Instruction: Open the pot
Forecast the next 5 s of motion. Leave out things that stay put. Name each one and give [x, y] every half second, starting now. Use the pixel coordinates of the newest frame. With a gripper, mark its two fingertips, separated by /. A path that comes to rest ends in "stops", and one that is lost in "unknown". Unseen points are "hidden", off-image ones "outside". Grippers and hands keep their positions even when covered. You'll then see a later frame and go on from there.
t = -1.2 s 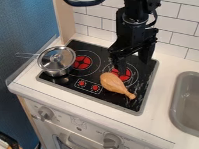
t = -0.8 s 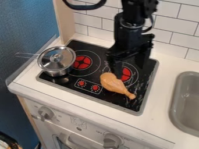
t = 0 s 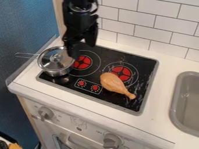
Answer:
silver pot lid: [57, 58] [57, 58] [57, 58] [57, 58] [57, 59] [58, 58] [76, 48] [113, 39] [146, 61] [142, 70] [139, 74]
black robot gripper: [76, 60]/[92, 47] [56, 58]/[67, 44] [53, 60]/[63, 47] [51, 63]/[60, 50] [53, 64]/[60, 58] [56, 61]/[59, 56] [73, 51]/[77, 46] [110, 41]/[114, 37] [143, 63]/[148, 59] [139, 72]/[143, 67] [135, 76]/[143, 70]

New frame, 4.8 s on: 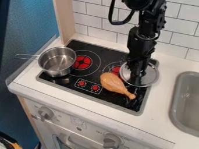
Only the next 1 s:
black robot gripper: [136, 75]/[141, 70] [133, 75]/[145, 67] [134, 65]/[149, 55]

